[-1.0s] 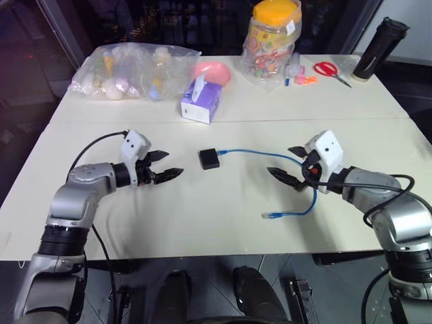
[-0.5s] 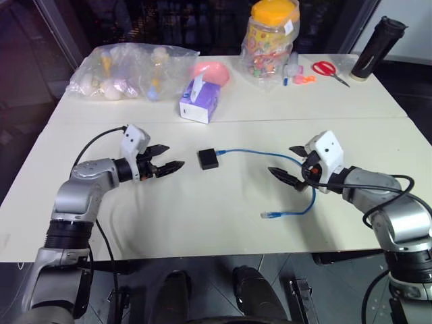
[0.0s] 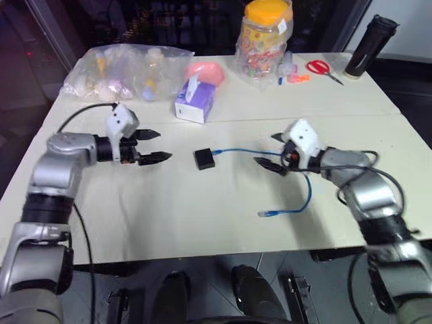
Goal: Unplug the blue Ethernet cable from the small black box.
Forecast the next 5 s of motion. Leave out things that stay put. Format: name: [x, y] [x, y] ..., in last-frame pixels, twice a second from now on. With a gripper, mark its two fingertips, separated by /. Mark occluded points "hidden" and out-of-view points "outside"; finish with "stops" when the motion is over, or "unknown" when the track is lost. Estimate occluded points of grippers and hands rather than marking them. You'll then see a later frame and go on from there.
small black box: [205, 159] [202, 159] [201, 155] [237, 99] [240, 96] [240, 101] [234, 108] [232, 121] [236, 121] [236, 120] [213, 112]
blue Ethernet cable: [276, 179] [275, 179] [275, 180] [290, 147] [294, 144] [292, 145] [294, 147] [296, 155] [299, 155] [304, 157] [319, 170]
left gripper: [172, 155]/[161, 134] [174, 177]/[163, 157] [169, 173]/[155, 155] [213, 125]/[203, 117] [243, 105]/[236, 101] [241, 102]/[237, 99] [236, 108]/[232, 106] [233, 122]/[229, 119] [237, 122]/[233, 119] [238, 121]/[234, 119] [215, 113]/[211, 111]
right gripper: [254, 158]/[271, 136] [215, 162]/[225, 142] [221, 159]/[221, 151] [256, 92]/[257, 89] [260, 90]/[261, 86] [252, 107]/[257, 91] [250, 126]/[268, 123] [253, 117]/[266, 118] [249, 113]/[256, 113] [250, 109]/[253, 109] [298, 105]/[300, 103]

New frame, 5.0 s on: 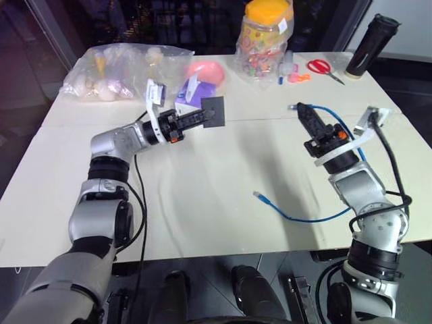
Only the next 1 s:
small black box: [213, 112] [238, 125] [239, 139]
blue Ethernet cable: [319, 170] [315, 188] [309, 188]
left gripper: [215, 113]/[211, 111] [241, 130]/[236, 124] [241, 144]/[235, 137]
right gripper: [298, 105]/[300, 103] [294, 142]/[296, 140] [271, 163]/[293, 166]

